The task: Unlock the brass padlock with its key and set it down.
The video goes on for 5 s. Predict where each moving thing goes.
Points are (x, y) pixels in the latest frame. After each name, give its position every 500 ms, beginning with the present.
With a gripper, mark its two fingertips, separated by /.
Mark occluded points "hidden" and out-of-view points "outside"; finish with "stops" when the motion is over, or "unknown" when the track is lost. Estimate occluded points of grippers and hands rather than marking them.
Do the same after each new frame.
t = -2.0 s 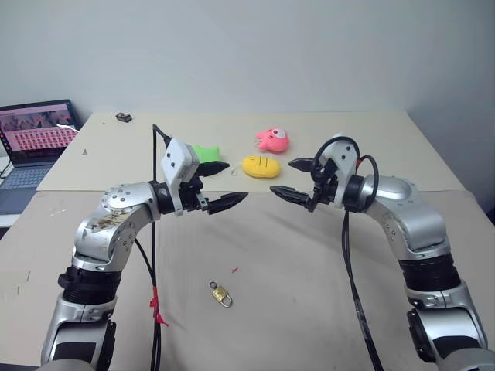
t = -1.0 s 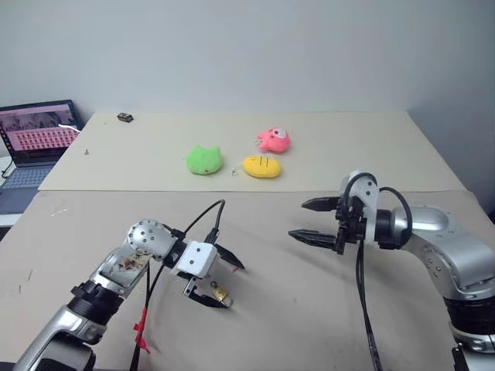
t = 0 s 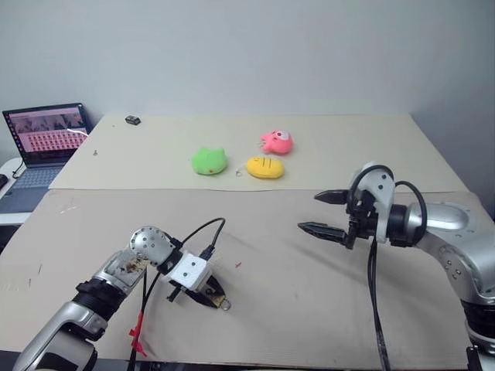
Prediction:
brass padlock: (221, 301) (264, 245) (264, 244) (257, 246) (254, 247) (254, 247) (254, 247) (257, 241) (268, 211) stops
small silver key: (210, 292) hidden hidden hidden (242, 245) (243, 245) (243, 245) (247, 237) (254, 207) stops
left gripper: (226, 297)/(219, 308) (265, 240)/(263, 252) (256, 231)/(255, 248) (233, 220)/(233, 245) (207, 208)/(209, 239) (190, 205)/(195, 236) (190, 205)/(195, 236) (201, 203)/(208, 231) (237, 216)/(251, 230) (250, 216)/(260, 224) (260, 214)/(266, 218)
right gripper: (313, 197)/(297, 225) (314, 198)/(298, 225) (302, 201)/(287, 229) (286, 208)/(273, 237) (266, 219)/(255, 247) (254, 226)/(245, 253) (253, 235)/(246, 259) (255, 234)/(252, 246) (264, 203)/(261, 217) (266, 204)/(263, 219) (267, 205)/(265, 219)

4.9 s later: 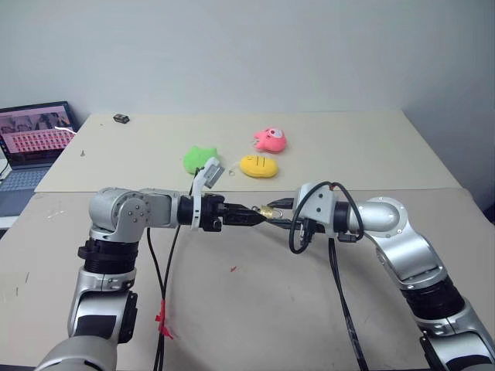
left gripper: (260, 215)/(267, 219) (260, 212)/(264, 214) (261, 210)/(265, 212) (261, 210)/(265, 212) (262, 214)/(264, 217) (267, 210)/(271, 209) (270, 208)/(273, 207) (272, 213)/(277, 213) (273, 213)/(277, 214) (272, 211)/(276, 211) (272, 209)/(276, 208)
right gripper: (267, 205)/(265, 220) (270, 203)/(267, 218) (269, 204)/(266, 219) (271, 205)/(268, 220) (271, 209)/(268, 223) (273, 207)/(270, 223) (272, 207)/(269, 223) (271, 207)/(268, 222) (273, 203)/(267, 225) (276, 195)/(266, 230) (282, 195)/(273, 222)

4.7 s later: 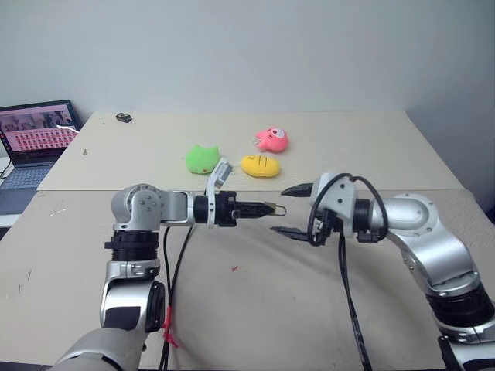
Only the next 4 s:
brass padlock: (274, 209) (276, 206) (279, 203) (276, 199) (270, 199) (260, 229) (268, 241) (271, 249) (279, 252)
left gripper: (271, 209)/(275, 209) (273, 208)/(276, 208) (274, 206)/(278, 206) (272, 204)/(276, 202) (266, 203)/(270, 202) (256, 232)/(260, 231) (253, 238)/(263, 231) (236, 235)/(253, 228) (204, 205)/(217, 227)
right gripper: (280, 193)/(270, 228) (283, 196)/(275, 218) (285, 199)/(280, 208) (290, 198)/(286, 202) (304, 202)/(299, 216) (305, 189)/(295, 226) (303, 192)/(294, 230) (304, 195)/(293, 233) (316, 205)/(307, 240)

